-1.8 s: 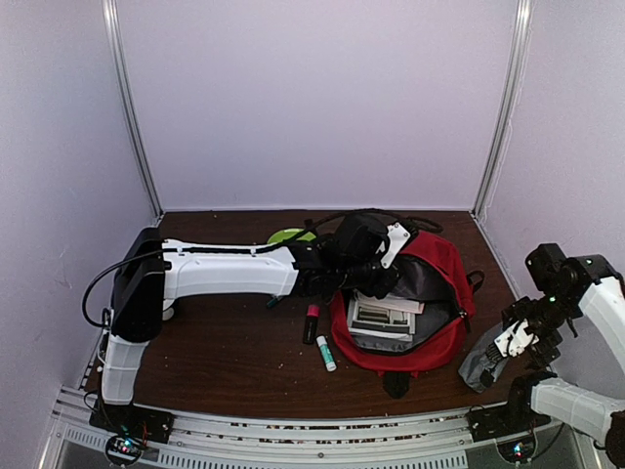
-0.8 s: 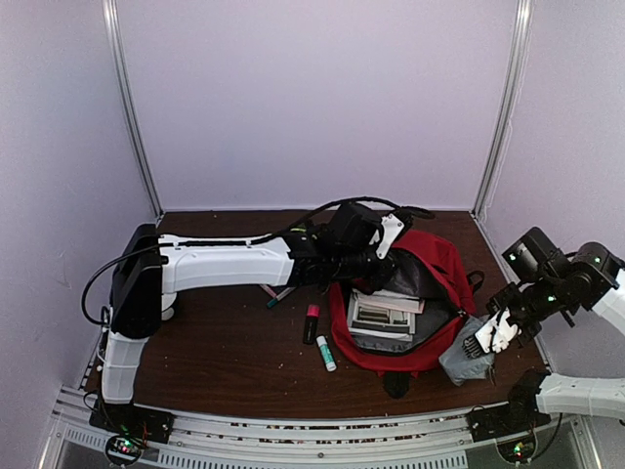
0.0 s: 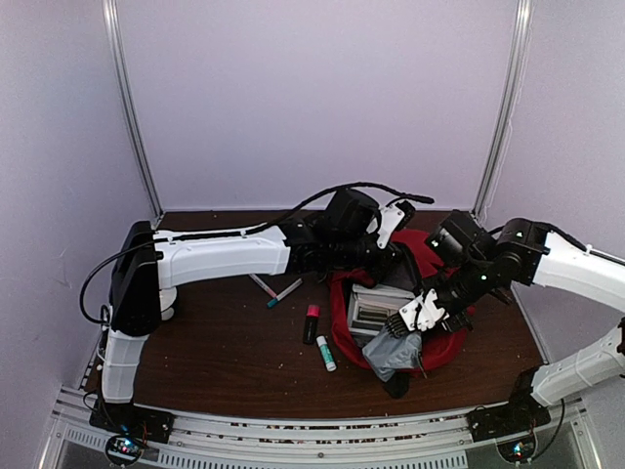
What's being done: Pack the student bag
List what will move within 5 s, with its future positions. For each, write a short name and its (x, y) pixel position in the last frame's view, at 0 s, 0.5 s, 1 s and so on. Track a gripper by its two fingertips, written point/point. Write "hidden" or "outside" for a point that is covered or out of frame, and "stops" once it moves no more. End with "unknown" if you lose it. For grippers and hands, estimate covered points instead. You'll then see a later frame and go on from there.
grey pencil pouch: (400, 346) (407, 332) (417, 326) (418, 333) (417, 337) (417, 341) (416, 342) (414, 334) (421, 313) (420, 327) (418, 335)
robot's left gripper: (402, 258)/(403, 258) (404, 259)/(404, 259) (404, 265)/(404, 265) (404, 269)/(404, 269) (401, 262)/(401, 262) (402, 258)/(403, 258) (402, 259)/(403, 259) (399, 256)/(399, 256) (393, 254)/(394, 255) (388, 259)/(389, 259) (389, 263)/(389, 263)
robot's right gripper: (411, 326)/(411, 325) (427, 311)/(427, 310) (437, 314)/(437, 313) (440, 325)/(442, 313) (455, 335)/(453, 326) (441, 345)/(437, 331) (435, 347)/(431, 334) (438, 330)/(438, 329) (448, 315)/(448, 314) (457, 313)/(457, 312) (424, 343)/(419, 320)

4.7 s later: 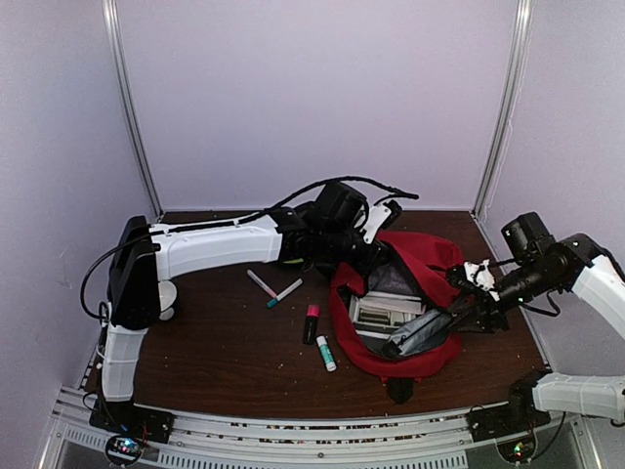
grey pencil pouch: (419, 333) (417, 335) (417, 335) (416, 333) (415, 331) (413, 339) (410, 344) stops
robot's left gripper: (389, 260)/(389, 260) (389, 263)/(389, 263) (382, 266)/(382, 266) (380, 265)/(381, 266) (377, 268)/(377, 268) (357, 293)/(358, 297) (354, 310)/(359, 329) (387, 262)/(396, 284) (401, 278)/(409, 294) (399, 281)/(407, 297) (413, 283)/(418, 307)
robot's right gripper: (450, 330)/(448, 312) (389, 352)/(384, 327) (368, 352)/(366, 327) (366, 356)/(365, 354) (360, 318)/(360, 317) (401, 325)/(398, 307) (470, 324)/(469, 308) (476, 333)/(472, 316) (464, 329)/(462, 318) (457, 336)/(455, 325) (467, 344)/(461, 334)

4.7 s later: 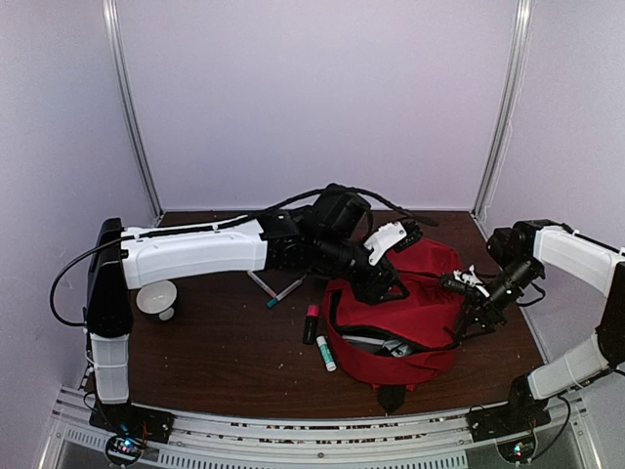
robot's left gripper: (399, 280)/(407, 296) (438, 296)/(437, 322) (449, 316)/(444, 336) (450, 325)/(445, 342) (448, 339)/(448, 339) (449, 332)/(449, 332) (443, 330)/(443, 330) (401, 336)/(401, 336) (399, 326)/(399, 326) (407, 317)/(407, 318) (387, 322)/(387, 323)
robot's right gripper: (457, 339)/(455, 329) (476, 337)/(470, 325) (481, 335)/(475, 317) (474, 343)/(468, 325) (475, 346)/(469, 326) (465, 348)/(458, 325) (458, 332)/(457, 331) (473, 330)/(473, 329) (469, 341)/(465, 317) (432, 336)/(427, 321) (425, 331)/(425, 330)

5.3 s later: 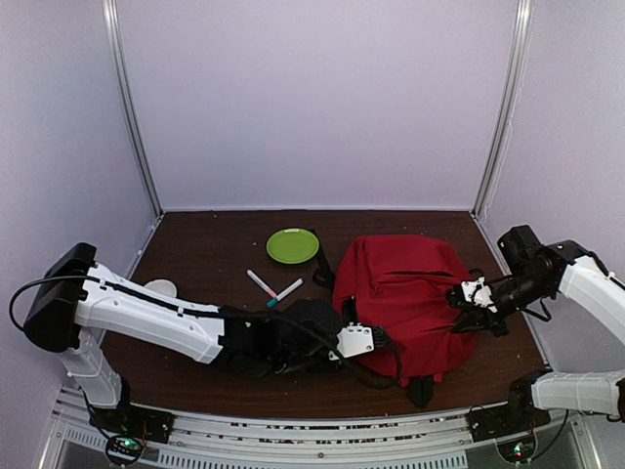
red backpack: (405, 308) (406, 307) (406, 307) (406, 307) (410, 309) (415, 314) stops
robot's left gripper: (350, 335)/(350, 335) (339, 313)/(339, 313) (342, 309)/(342, 309) (339, 310)/(339, 310) (338, 309)/(338, 309) (338, 295)/(338, 295) (326, 279)/(339, 300) (289, 251)/(313, 267) (279, 283)/(296, 290) (316, 337)/(333, 342) (315, 348)/(333, 352)
robot's right gripper: (453, 329)/(453, 328) (463, 335)/(461, 327) (397, 328)/(392, 309) (367, 333)/(367, 328) (392, 349)/(392, 348) (402, 366)/(401, 364) (420, 290)/(417, 275) (422, 259)/(428, 248) (427, 253)/(435, 242) stops

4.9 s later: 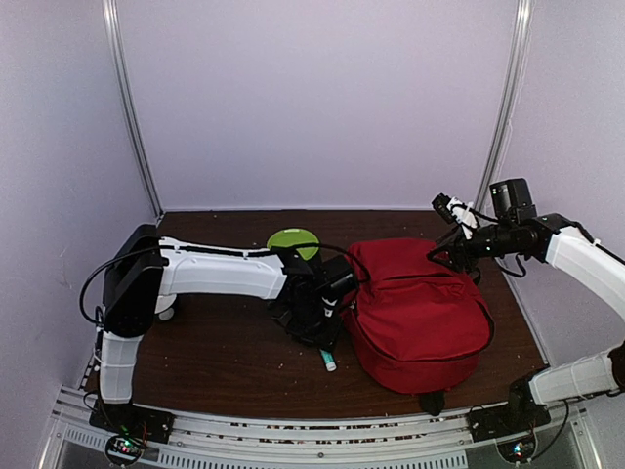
white and teal glue stick: (326, 354) (323, 355) (320, 356) (332, 292) (352, 233) (378, 231) (382, 254) (382, 258) (382, 259) (384, 258) (401, 274)
robot's left gripper: (315, 346)/(333, 351) (318, 353)/(333, 358) (316, 362)/(323, 365) (303, 332)/(310, 335) (348, 235)/(354, 238) (379, 238)/(385, 241) (378, 261)/(384, 264) (382, 262)/(387, 265) (379, 265)/(385, 268) (380, 265)/(385, 268) (392, 283)/(396, 290)
robot's right gripper: (428, 256)/(436, 243) (428, 257)/(436, 244) (428, 262)/(435, 249) (420, 264)/(427, 249) (429, 284)/(432, 261) (429, 272)/(431, 262) (433, 259)/(436, 249) (433, 282)/(437, 262) (429, 287)/(434, 268) (432, 267)/(433, 266) (428, 260)/(429, 259)

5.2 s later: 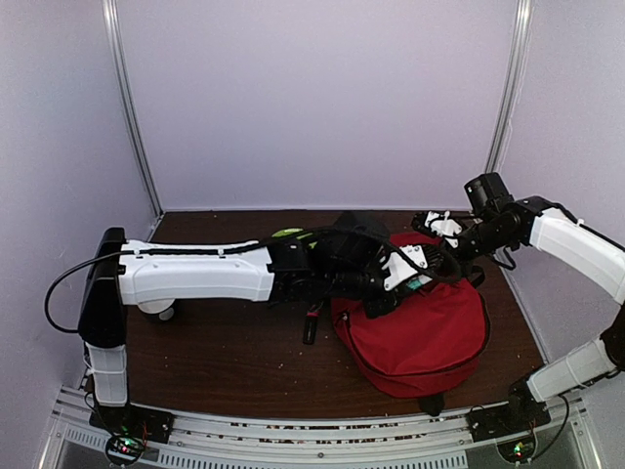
white and teal glue stick: (411, 284) hidden hidden hidden hidden hidden (398, 272) stops
robot's left gripper: (407, 283)/(410, 291) (411, 278)/(413, 286) (415, 276)/(417, 283) (407, 263)/(409, 270) (402, 266)/(404, 273) (390, 256)/(398, 279) (357, 261)/(371, 281) (293, 303)/(311, 312) (300, 321)/(319, 327) (299, 326)/(312, 331) (286, 331)/(296, 335)

